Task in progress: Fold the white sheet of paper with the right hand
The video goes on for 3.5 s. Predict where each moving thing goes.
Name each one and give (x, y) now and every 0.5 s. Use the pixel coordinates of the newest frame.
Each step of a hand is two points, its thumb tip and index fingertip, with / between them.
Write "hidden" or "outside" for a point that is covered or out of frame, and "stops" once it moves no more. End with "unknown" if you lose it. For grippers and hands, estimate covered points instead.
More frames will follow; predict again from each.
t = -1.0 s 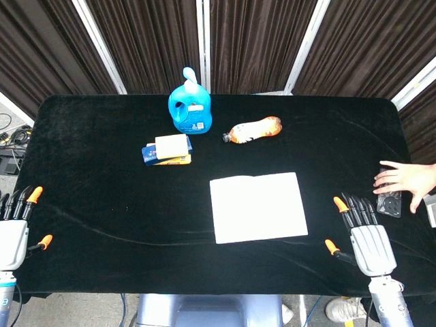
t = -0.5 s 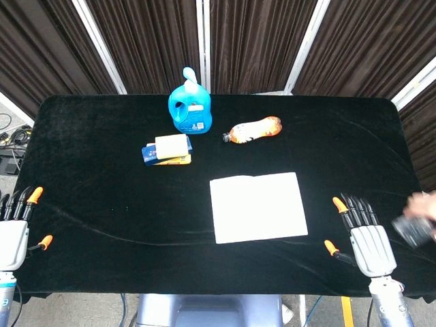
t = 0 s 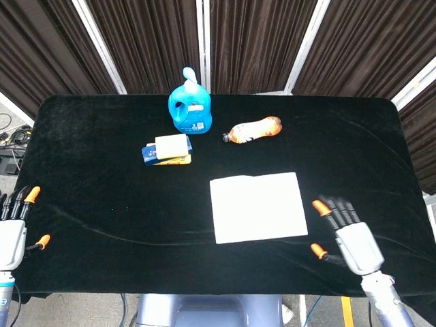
white-paged book with yellow cover: (258, 208) (258, 208) (258, 208) (258, 208) (258, 208) (258, 205) (265, 197) (275, 194)
left robot hand: (48, 236)/(38, 187) (44, 235)/(33, 186) (40, 234)/(27, 185) (38, 234)/(25, 185) stops
right robot hand: (313, 245)/(314, 202) (272, 260)/(266, 219) (252, 249)/(248, 209) (247, 247)/(244, 207) (239, 244)/(238, 205) (237, 238)/(238, 200) (245, 226)/(251, 188) (257, 221)/(266, 181)

